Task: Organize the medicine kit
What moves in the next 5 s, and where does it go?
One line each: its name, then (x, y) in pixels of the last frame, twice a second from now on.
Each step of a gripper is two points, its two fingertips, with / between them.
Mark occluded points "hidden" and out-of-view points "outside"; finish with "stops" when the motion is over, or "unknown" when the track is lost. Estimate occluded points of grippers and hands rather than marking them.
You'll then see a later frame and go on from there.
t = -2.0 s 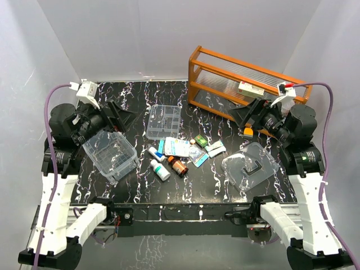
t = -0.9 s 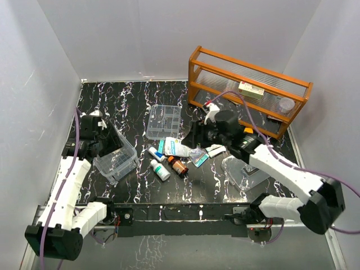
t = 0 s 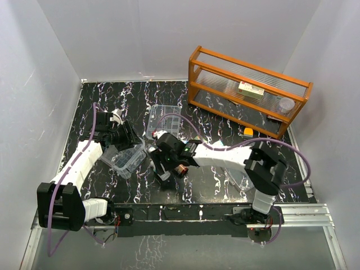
clear plastic medicine box: (121, 152) (123, 152) (123, 151) (124, 149) (125, 147) (128, 145) stops
white bottle with green label: (160, 170) (161, 170) (163, 159) (166, 148) (163, 142) (154, 144) (130, 128) (122, 139) (118, 145) (116, 150) (116, 152)
robot's left gripper: (133, 146)/(141, 142) (136, 146)/(144, 143) (142, 144)/(148, 139) (127, 141)/(140, 133) (92, 137)/(110, 131) (100, 142)/(109, 139) (97, 143)/(111, 135) (92, 139)/(102, 132) (90, 138)/(101, 130) (88, 133)/(100, 125) (93, 122)/(106, 114)
robot's right gripper: (157, 172)/(168, 166) (160, 174)/(168, 170) (168, 169)/(176, 167) (171, 154)/(180, 153) (167, 149)/(175, 148) (157, 150)/(165, 149) (129, 135)/(137, 136) (122, 146)/(130, 147) (118, 152)/(126, 154) (112, 152)/(123, 154) (114, 147)/(125, 146)

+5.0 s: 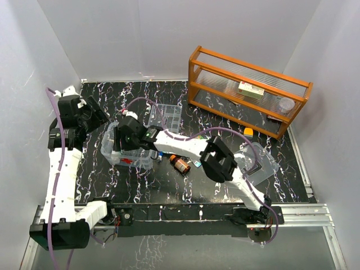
brown bottle with orange cap: (180, 164) (180, 164) (180, 164) (180, 164) (179, 164) (181, 160) (176, 148) (169, 145) (168, 145) (166, 143) (155, 139)
robot's left gripper: (92, 122)/(105, 114) (107, 113)/(122, 110) (117, 111)/(131, 111) (117, 112)/(131, 112) (117, 112)/(131, 112) (121, 118)/(133, 116) (141, 133)/(148, 127) (154, 137)/(163, 132) (167, 142)/(173, 138) (166, 140)/(171, 137) (158, 135)/(166, 134)
robot's right gripper: (114, 148)/(125, 147) (155, 130)/(168, 126) (181, 158)/(192, 153) (179, 164)/(187, 160) (177, 167)/(184, 163) (179, 165)/(186, 162) (173, 152)/(179, 151) (165, 147)/(171, 146) (164, 146)/(170, 145) (161, 145)/(169, 144) (172, 142)/(183, 141)

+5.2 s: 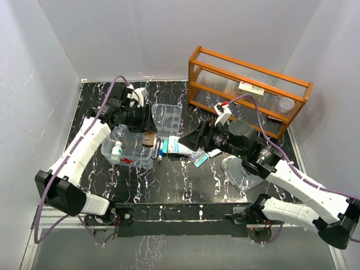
brown bottle with orange cap: (149, 137) (136, 141) (129, 147) (126, 152) (125, 154) stops
robot's left gripper: (148, 132)/(156, 131) (129, 135)/(139, 136) (124, 147)/(133, 147) (121, 148)/(131, 148) (120, 151)/(129, 151) (117, 151)/(128, 151) (121, 148)/(129, 148) (124, 144)/(130, 145) (124, 148)/(129, 149) (117, 149)/(122, 151) (113, 125)/(127, 126)
robot's right gripper: (179, 139)/(190, 139) (183, 148)/(194, 147) (183, 153)/(194, 153) (182, 154)/(193, 154) (184, 153)/(195, 153) (185, 156)/(196, 156) (186, 156)/(197, 157) (186, 158)/(197, 158) (186, 158)/(197, 158) (185, 158)/(196, 159) (186, 147)/(199, 146)

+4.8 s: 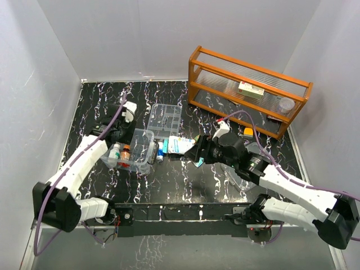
white gauze packet: (181, 145) (181, 145) (181, 145) hidden (176, 135) (174, 129) (164, 123) (161, 122) (160, 122) (146, 124) (131, 139)
robot's left gripper: (118, 135)/(128, 138) (111, 123)/(127, 122) (109, 123)/(125, 121) (109, 126)/(125, 123) (123, 130)/(138, 128) (144, 131)/(155, 129) (153, 129)/(156, 127) (155, 126)/(154, 126) (155, 125)/(155, 126) (139, 122)/(141, 122) (124, 139)/(126, 139)
robot's right gripper: (185, 153)/(198, 153) (186, 152)/(196, 145) (180, 155)/(185, 148) (181, 150)/(182, 149) (182, 141)/(183, 140) (175, 134)/(176, 133) (172, 127)/(172, 127) (171, 125)/(171, 126) (175, 126)/(170, 128) (182, 127)/(184, 129) (184, 131)/(190, 134)

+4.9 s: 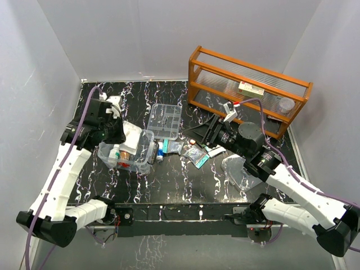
white gauze packet: (130, 137) (138, 147) (140, 152) (140, 152) (139, 156) stops
robot's left gripper: (123, 138)/(125, 138) (131, 147)/(132, 147) (137, 155)/(138, 155) (135, 155)/(137, 155) (128, 152)/(135, 152) (126, 145)/(131, 145) (124, 147)/(131, 147) (125, 148)/(128, 148) (122, 145)/(129, 146) (119, 129)/(132, 128) (125, 130)/(138, 130)
robot's right gripper: (183, 131)/(190, 134) (187, 133)/(193, 136) (189, 135)/(195, 138) (189, 135)/(195, 138) (189, 135)/(195, 138) (191, 135)/(197, 138) (191, 136)/(197, 139) (191, 136)/(197, 139) (192, 138)/(200, 141) (196, 153)/(207, 151) (190, 158)/(195, 155)

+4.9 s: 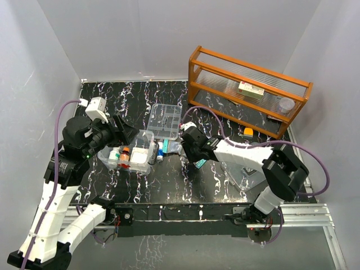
clear bag with teal header: (195, 156) (194, 155) (192, 155) (181, 153) (169, 150) (161, 149) (159, 151) (158, 154) (160, 168) stops
robot's left gripper: (124, 130)/(138, 129) (126, 131)/(139, 130) (126, 131)/(139, 130) (131, 133)/(144, 133) (143, 130)/(151, 132) (145, 133)/(152, 126) (140, 138)/(150, 130) (148, 144)/(157, 139) (152, 155)/(159, 150) (156, 162)/(161, 158) (159, 162)/(160, 161)
robot's right gripper: (190, 158)/(195, 156) (192, 159)/(196, 157) (191, 159)/(192, 158) (181, 154)/(182, 154) (166, 156)/(166, 156) (160, 148)/(160, 147) (162, 150)/(162, 149) (164, 158)/(164, 156) (168, 169)/(168, 167) (168, 168)/(167, 166) (169, 171)/(167, 163)

